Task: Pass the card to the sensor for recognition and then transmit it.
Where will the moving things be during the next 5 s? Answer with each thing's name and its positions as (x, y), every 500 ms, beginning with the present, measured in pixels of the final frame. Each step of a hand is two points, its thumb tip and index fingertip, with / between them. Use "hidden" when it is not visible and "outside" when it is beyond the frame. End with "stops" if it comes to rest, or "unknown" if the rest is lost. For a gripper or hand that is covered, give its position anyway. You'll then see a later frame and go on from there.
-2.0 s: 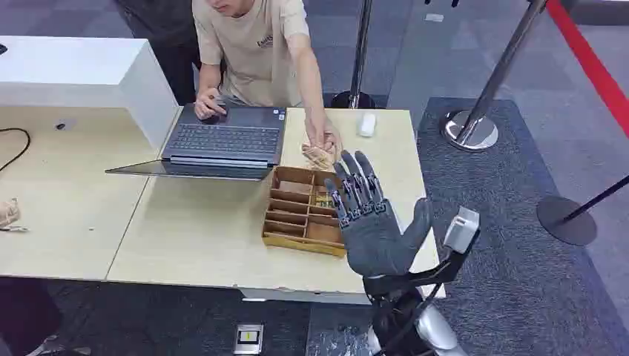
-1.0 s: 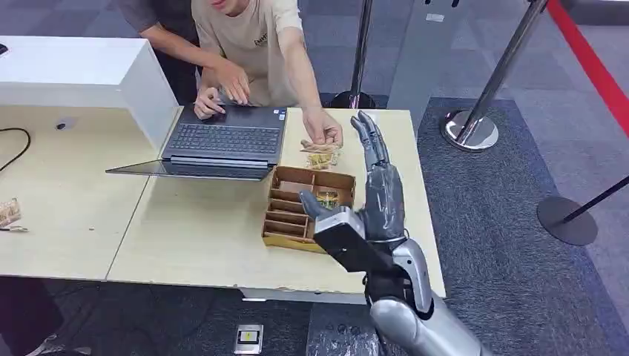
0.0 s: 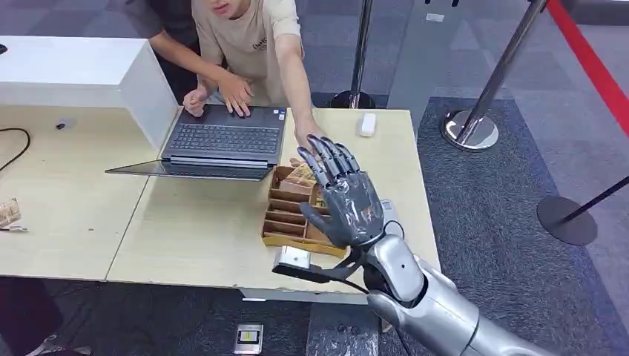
tan paper card: (302, 177) (305, 198) hidden (353, 169) (389, 168) (390, 189) (382, 209) hidden hidden hidden hidden
five-fingered robot hand: (303, 206)/(301, 149) (306, 199)/(302, 180) (312, 194)/(306, 184) (348, 163)/(340, 156) (394, 155)/(389, 145) (397, 176)/(396, 162) (390, 199)/(392, 183) (389, 208)/(390, 198) (394, 211)/(395, 200) stops
seated person's right hand (as seen): (302, 158)/(312, 165) (311, 170)/(322, 170) (293, 147)/(299, 155) (293, 152)/(305, 162) (300, 155)/(309, 164) (304, 155)/(310, 163) (306, 155)/(312, 162) stops

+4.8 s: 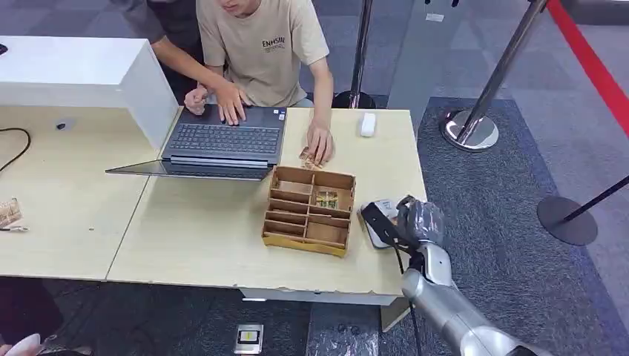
tan paper card: hidden hidden hidden (377, 148) hidden hidden hidden (329, 144) (325, 144) (324, 147) (324, 151)
five-fingered robot hand: (396, 215)/(398, 205) (397, 202)/(397, 191) (397, 189)/(395, 178) (389, 145)/(391, 131) (344, 106)/(340, 93) (332, 108)/(325, 94) (330, 118)/(322, 104) (328, 127)/(320, 112) (328, 127)/(320, 111) (325, 130)/(321, 103) (321, 133)/(321, 92)
seated person's left hand (as seen): (205, 92)/(203, 101) (205, 93)/(203, 102) (205, 93)/(203, 102) (205, 93)/(203, 102) (205, 93)/(203, 102) (215, 95)/(215, 107) (227, 97)/(229, 112) (235, 98)/(239, 116) (231, 97)/(236, 114) stops
seated person's right hand (as seen): (309, 154)/(316, 163) (309, 154)/(316, 163) (309, 154)/(316, 163) (309, 154)/(316, 163) (309, 154)/(316, 163) (312, 150)/(319, 159) (317, 145)/(323, 154) (321, 140)/(326, 149) stops

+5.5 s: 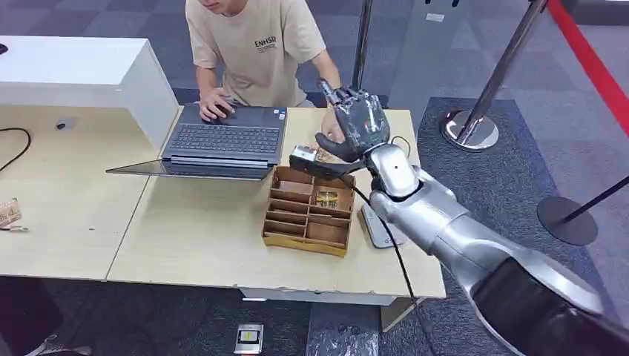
tan paper card: hidden hidden hidden hidden hidden hidden hidden (325, 220) (324, 220) (324, 219) (325, 203)
five-fingered robot hand: (317, 137)/(321, 82) (315, 163)/(314, 128) (313, 183)/(311, 166) (312, 194)/(314, 170) (311, 206)/(313, 178) (313, 215)/(314, 193) (315, 220)/(314, 202) (317, 222)/(316, 210) (318, 223)/(319, 213) (318, 221)/(319, 211) (317, 205)/(318, 195)
seated person's right hand (as seen): (320, 141)/(329, 149) (315, 142)/(325, 152) (310, 143)/(321, 155) (297, 153)/(306, 163) (287, 160)/(295, 167) (303, 154)/(312, 160) (308, 151)/(321, 160) (302, 155)/(314, 165) (304, 155)/(312, 162) stops

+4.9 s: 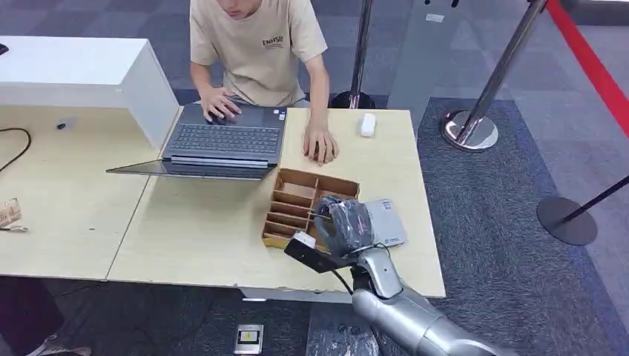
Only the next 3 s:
tan paper card: (325, 216) (325, 151) (325, 99) hidden (306, 132) (302, 140) (316, 147)
five-fingered robot hand: (318, 218)/(319, 208) (313, 154)/(315, 142) (309, 105)/(309, 91) (308, 116)/(301, 101) (307, 127)/(299, 104) (303, 147)/(301, 90) (295, 152)/(317, 110)
seated person's left hand (as seen): (237, 96)/(240, 112) (225, 103)/(223, 119) (220, 106)/(216, 122) (237, 97)/(241, 113) stops
seated person's right hand (as seen): (304, 154)/(311, 160) (305, 153)/(313, 160) (307, 151)/(315, 158) (308, 142)/(315, 150) (300, 127)/(308, 136) (306, 134)/(315, 139) (318, 138)/(324, 147)

